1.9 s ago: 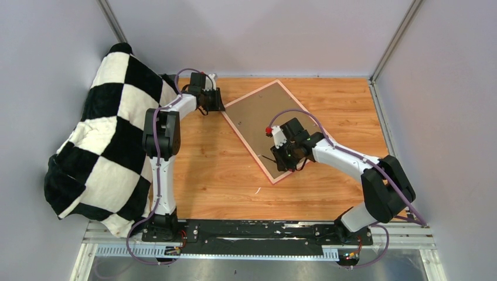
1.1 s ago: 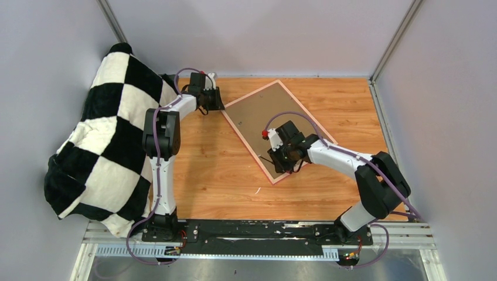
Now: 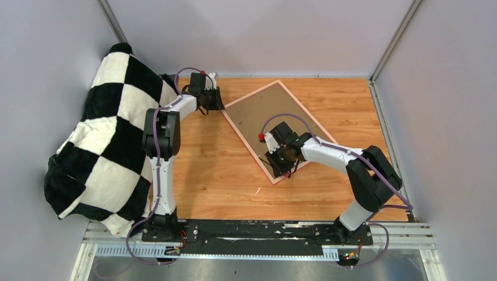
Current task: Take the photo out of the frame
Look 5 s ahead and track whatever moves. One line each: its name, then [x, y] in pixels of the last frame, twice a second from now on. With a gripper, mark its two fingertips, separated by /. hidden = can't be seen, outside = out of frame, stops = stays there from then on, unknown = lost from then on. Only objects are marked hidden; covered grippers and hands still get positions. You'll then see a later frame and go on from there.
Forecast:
red-handled screwdriver: [275, 168] [272, 168] [272, 167] [272, 164] [272, 158] [274, 163] [275, 165] stops
robot's right gripper: [275, 175]/[278, 173] [272, 178]/[275, 176] [272, 175]/[275, 174] [272, 171]/[275, 170] [272, 165]/[275, 163] [274, 170]/[277, 169] [279, 176]/[282, 175] stops

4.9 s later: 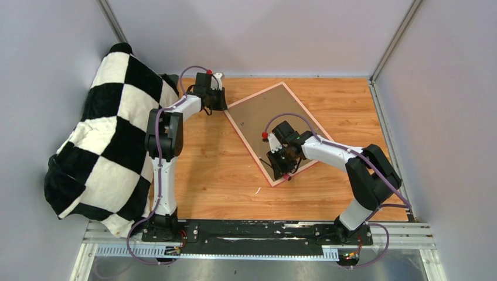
red-handled screwdriver: [275, 168] [275, 168] [275, 168] [273, 168] [269, 168] [269, 165] [270, 153] stops
robot's left gripper: [224, 108]/[227, 108] [224, 108]/[227, 108] [224, 108]/[227, 108] [224, 107]/[227, 107] [223, 106]/[226, 106] [222, 105]/[225, 105] [229, 107]/[229, 107] [228, 107]/[229, 107] [219, 103]/[230, 105] [222, 92]/[233, 96] [227, 96]/[234, 97]
robot's right gripper: [276, 177]/[279, 175] [276, 177]/[279, 175] [276, 177]/[279, 175] [273, 177]/[276, 175] [270, 177]/[273, 176] [269, 174]/[273, 173] [268, 158]/[272, 157] stops

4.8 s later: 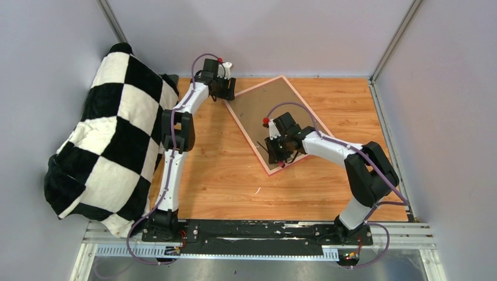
red-handled screwdriver: [271, 154] [274, 152] [277, 157] [279, 161] [279, 162] [280, 164] [279, 163] [278, 162] [274, 158] [277, 154] [290, 140]
robot's left gripper: [225, 95]/[234, 98] [230, 97]/[236, 98] [231, 103]/[236, 103] [232, 103]/[236, 104] [235, 102]/[239, 102] stops
robot's right gripper: [270, 162]/[274, 160] [273, 159]/[276, 157] [277, 162]/[280, 160] [283, 170]/[286, 168] [282, 172]/[285, 170] [281, 173]/[284, 171] [281, 173]/[284, 171] [278, 172]/[281, 171] [271, 167]/[274, 167] [278, 159]/[282, 158] [289, 151]/[292, 149]

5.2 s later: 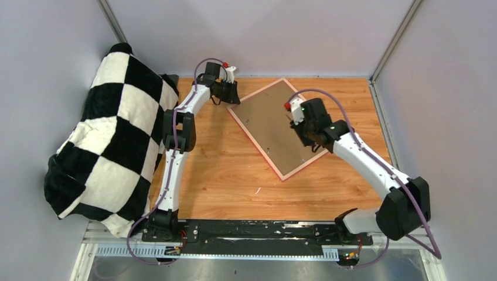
red-handled screwdriver: [299, 129] [313, 131] [325, 133] [314, 135] [307, 140] [296, 150] [293, 155] stops
robot's left gripper: [238, 102]/[240, 103] [238, 102]/[240, 103] [236, 112]/[238, 113] [227, 113]/[236, 114] [237, 88]/[247, 91] [261, 116]/[264, 123] [273, 134]/[272, 145] [280, 145]/[278, 153] [279, 146]/[278, 151] [278, 147]/[277, 154] [277, 151]/[277, 151]
robot's right gripper: [302, 138]/[306, 135] [325, 137]/[329, 135] [328, 137]/[332, 135] [313, 142]/[317, 140] [307, 147]/[310, 144] [295, 159]/[297, 156] [292, 164]/[293, 162] stops

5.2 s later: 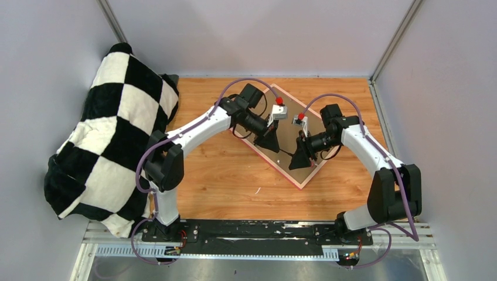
pink-edged picture frame: [284, 133] [284, 133] [284, 133] [284, 133] [284, 133] [284, 133] [284, 138] [283, 142] stops
red-handled screwdriver: [294, 156] [296, 154] [296, 153] [298, 148] [299, 143] [301, 143] [301, 143] [301, 143] [303, 138] [309, 125] [311, 114]
robot's left gripper: [279, 151]/[279, 151] [278, 146]/[278, 146] [276, 145]/[276, 145] [275, 135]/[276, 143] [249, 101]/[262, 111] [233, 110]/[246, 118] [237, 115]/[240, 116] [230, 134]/[232, 135] [227, 120]/[237, 124] [242, 101]/[252, 104] [246, 102]/[254, 104]
robot's right gripper: [289, 167]/[291, 162] [290, 166]/[292, 161] [291, 165]/[292, 161] [292, 163]/[293, 161] [300, 155]/[302, 153] [300, 154]/[302, 152] [300, 154]/[302, 152] [300, 154]/[303, 152] [304, 153]/[306, 152] [315, 124]/[318, 122] [314, 122]/[317, 120]

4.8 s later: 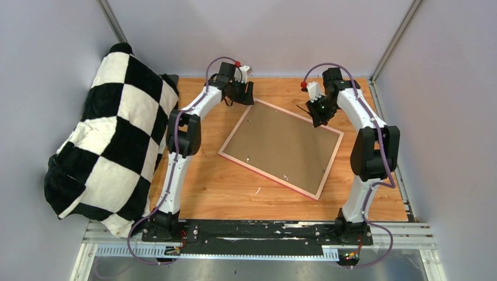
red-handled screwdriver: [312, 116] [308, 112] [303, 113] [297, 115] [296, 115] stops
robot's right gripper: [315, 126]/[318, 124] [310, 122]/[313, 120] [308, 120]/[311, 117] [303, 124]/[305, 122] [302, 125]/[304, 122] [300, 128]/[303, 125] stops

